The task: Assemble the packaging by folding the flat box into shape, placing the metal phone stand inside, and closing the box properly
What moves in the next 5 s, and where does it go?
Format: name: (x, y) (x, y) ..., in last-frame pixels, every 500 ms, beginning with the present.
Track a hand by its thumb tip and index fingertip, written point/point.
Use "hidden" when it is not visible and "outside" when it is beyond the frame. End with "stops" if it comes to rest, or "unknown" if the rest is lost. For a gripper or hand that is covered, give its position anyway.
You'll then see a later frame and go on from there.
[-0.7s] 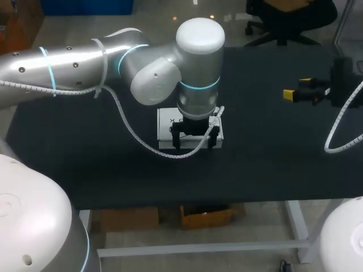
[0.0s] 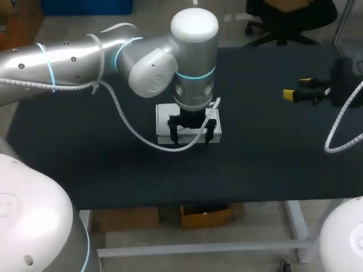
white cardboard box: (188, 123) (188, 122) (186, 115) (183, 104) (180, 93) (178, 84) (176, 75) (176, 71) stops
robot's left gripper: (191, 139) (191, 137) (190, 130) (186, 117) (182, 106) (179, 94) (177, 85) (178, 80) (170, 83) (159, 90) (151, 88)

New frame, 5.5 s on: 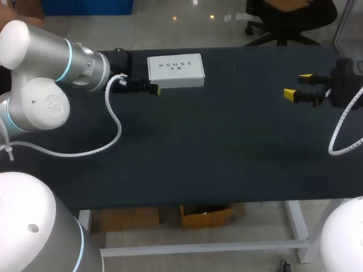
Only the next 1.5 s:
human hand: outside (76, 26)/(72, 34) (121, 37)/(116, 42) (133, 17)/(130, 24)
robot's left gripper: (146, 89) (145, 84) (140, 82) (135, 86)

